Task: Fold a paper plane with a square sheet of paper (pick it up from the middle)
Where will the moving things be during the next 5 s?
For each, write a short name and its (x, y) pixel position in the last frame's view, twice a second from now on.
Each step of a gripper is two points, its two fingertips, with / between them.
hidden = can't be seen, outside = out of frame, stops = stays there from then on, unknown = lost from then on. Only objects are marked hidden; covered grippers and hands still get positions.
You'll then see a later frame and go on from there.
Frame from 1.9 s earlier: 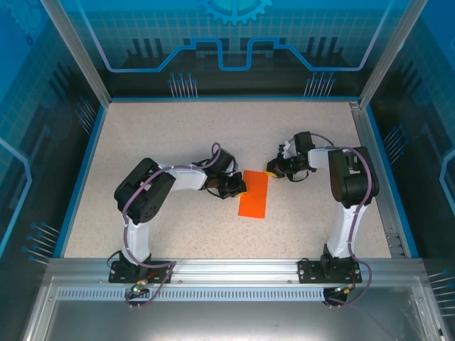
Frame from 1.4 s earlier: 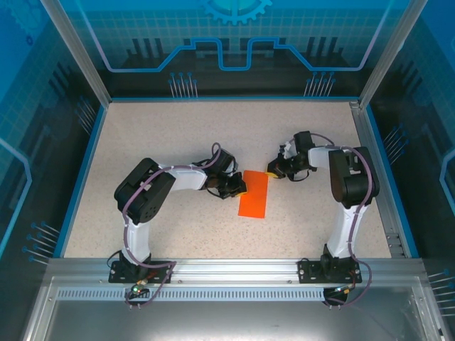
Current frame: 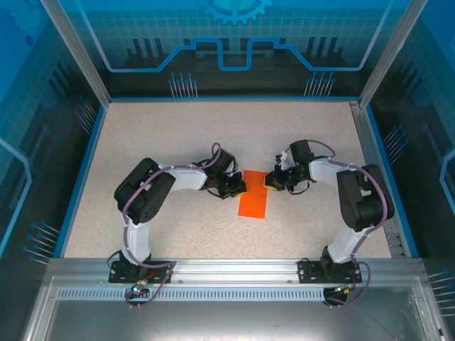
robot's left gripper: (245, 193)/(245, 193) (245, 193)/(245, 193) (245, 193)/(245, 193) (241, 196)/(244, 195) (234, 196)/(240, 193) (233, 194)/(239, 191) (235, 193)/(241, 189) (235, 193)/(241, 189) (234, 195)/(242, 190) (237, 196)/(243, 193) (238, 195)/(244, 191)
robot's right gripper: (264, 186)/(264, 186) (262, 208)/(262, 208) (259, 218)/(259, 218) (269, 197)/(273, 199) (265, 192)/(267, 193) (260, 187)/(263, 188) (258, 184)/(261, 185) (258, 192)/(261, 193) stops

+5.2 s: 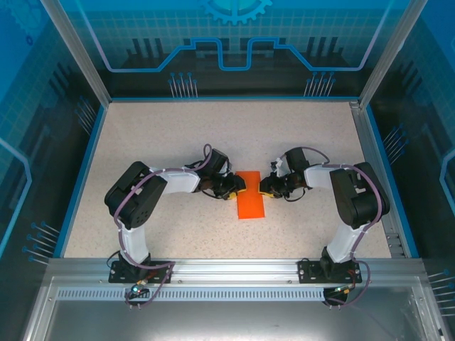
orange folded paper sheet: (250, 195) (247, 183) (243, 171) (240, 159) (238, 170) (237, 180) (236, 189) stops
robot's left gripper: (238, 194)/(245, 190) (243, 191)/(245, 189) (245, 184)/(245, 184) (234, 154)/(234, 154) (236, 176)/(237, 176) (238, 183)/(238, 183) (238, 183)/(238, 183) (238, 183)/(238, 183) (237, 183)/(239, 183) (216, 181)/(226, 178) (222, 193)/(223, 193)
robot's right gripper: (258, 191)/(262, 193) (260, 190)/(266, 193) (267, 195)/(274, 197) (272, 186)/(280, 189) (266, 189)/(277, 191) (240, 200)/(253, 195) (224, 214)/(236, 206) (232, 208)/(239, 203) (235, 206)/(236, 206) (239, 205)/(239, 205) (240, 201)/(240, 201)

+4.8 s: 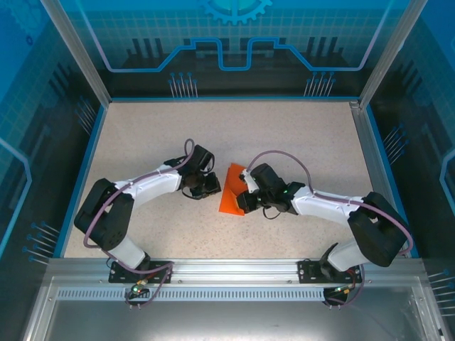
robot's left gripper: (215, 192)/(218, 191) (226, 198)/(227, 198) (226, 202)/(226, 202) stops
robot's right gripper: (238, 202)/(238, 202) (239, 201)/(239, 201) (242, 202)/(242, 202) (243, 198)/(243, 198) (245, 197)/(245, 197) stops

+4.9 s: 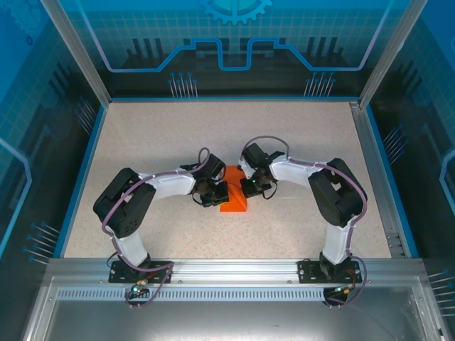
robot's left gripper: (226, 202)/(226, 202) (226, 195)/(228, 194) (235, 183)/(236, 182) (234, 187)/(235, 187) (233, 191)/(234, 191) stops
robot's right gripper: (246, 194)/(247, 194) (246, 195)/(247, 194) (246, 195)/(247, 194) (246, 195)/(246, 195) (246, 195)/(246, 195) (245, 195)/(247, 194) (239, 191)/(241, 191) (235, 202)/(236, 202) (238, 206)/(239, 206) stops

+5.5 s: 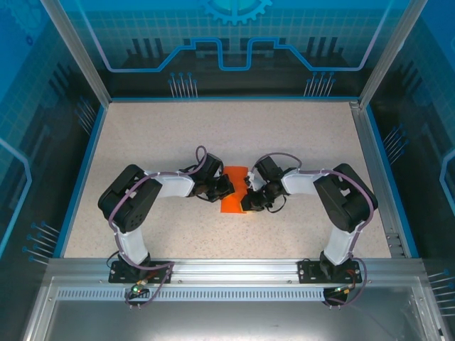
robot's left gripper: (232, 193)/(233, 193) (232, 193)/(233, 193) (232, 193)/(233, 193) (232, 193)/(233, 193) (232, 193)/(233, 193) (235, 191)/(236, 190) (236, 196)/(237, 196) (233, 194)/(234, 194) (228, 190)/(229, 190) (224, 187)/(225, 186) (216, 181)/(217, 180)

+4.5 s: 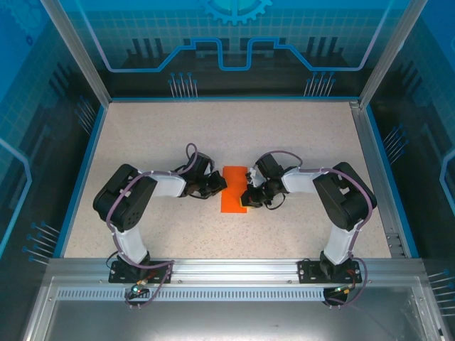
orange folded paper sheet: (235, 190) (235, 190) (235, 190) (235, 190) (235, 190) (235, 190) (235, 190) (235, 190) (235, 190) (237, 188) (249, 180)
robot's left gripper: (224, 187)/(225, 187) (216, 181)/(217, 180) (231, 190)/(232, 190) (230, 194)/(231, 194) (230, 194)/(231, 194) (230, 194)/(231, 194) (230, 194)/(231, 194) (230, 194)/(231, 194) (230, 194)/(231, 194) (230, 187)/(233, 186) (216, 177)/(219, 175)
robot's right gripper: (242, 206)/(242, 206) (242, 206)/(242, 206) (242, 206)/(242, 206) (239, 206)/(239, 206) (234, 204)/(235, 204) (237, 209)/(238, 209) (244, 213)/(246, 214) (244, 193)/(249, 195) (242, 193)/(246, 194) (243, 197)/(245, 197) (253, 184)/(254, 184)

